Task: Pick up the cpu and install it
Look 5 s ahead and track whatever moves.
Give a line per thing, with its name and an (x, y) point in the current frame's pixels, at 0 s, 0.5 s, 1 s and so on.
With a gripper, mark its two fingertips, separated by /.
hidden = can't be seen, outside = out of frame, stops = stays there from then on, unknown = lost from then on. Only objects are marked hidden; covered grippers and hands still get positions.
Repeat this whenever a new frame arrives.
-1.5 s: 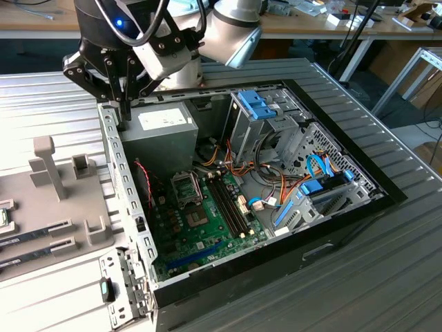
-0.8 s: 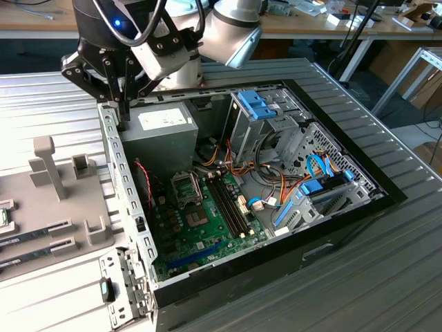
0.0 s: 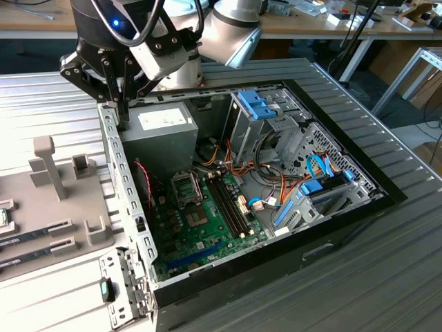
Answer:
gripper: (123, 116)/(123, 116) (112, 118)/(112, 118) (110, 119)/(110, 119) (108, 119)/(108, 120) (106, 120)/(106, 120) (104, 120)/(104, 120) (102, 121)/(102, 121) (100, 123)/(99, 123) (95, 126)/(94, 126) (88, 128)/(88, 128) (84, 129)/(84, 129)

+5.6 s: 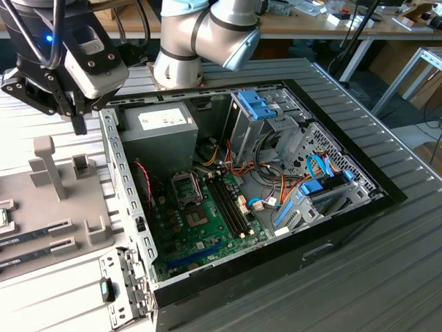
gripper: (81, 130)/(80, 130) (78, 131)/(78, 131) (76, 132)/(75, 132) (73, 133)/(72, 133) (69, 134)/(68, 134) (65, 135)/(65, 136) (62, 137)/(62, 137) (57, 138)/(57, 138) (54, 139)/(53, 140) (50, 141)/(50, 141) (44, 143)/(44, 143)

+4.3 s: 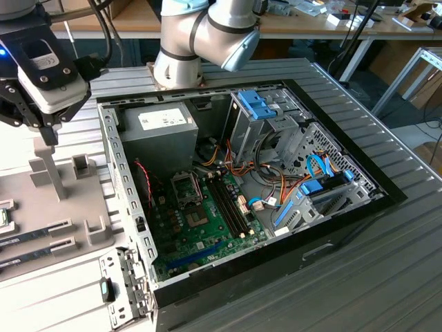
gripper: (52, 140)/(51, 140) (47, 142)/(47, 142) (42, 143)/(42, 143) (40, 144)/(39, 144) (39, 146)/(38, 146) (38, 146)/(37, 146) (37, 147)/(36, 147) (35, 147)/(35, 147) (32, 147)/(32, 147) (29, 148)/(29, 148) (25, 149)/(25, 149)

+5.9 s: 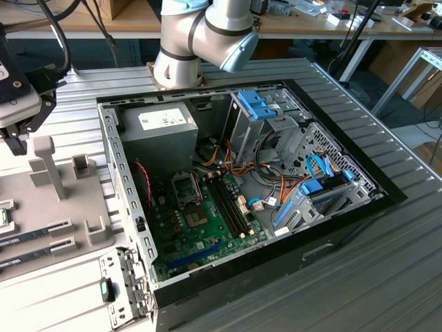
gripper: (21, 150)/(20, 150) (19, 151)/(18, 151) (17, 152)/(16, 152) (14, 153)/(13, 153) (12, 154)/(11, 154) (9, 155)/(9, 155) (8, 157)/(7, 157) (6, 158)/(6, 158) (5, 160)/(4, 160) (3, 162)/(2, 162) (1, 163)/outside

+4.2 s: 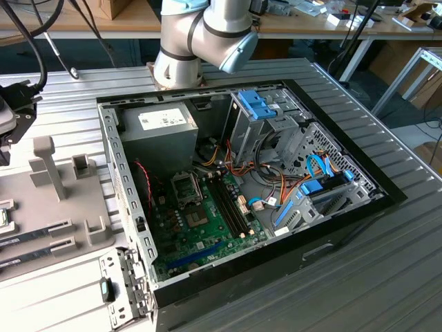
gripper: (4, 160)/(4, 161) (2, 162)/(2, 163) outside outside outside outside outside outside outside stops

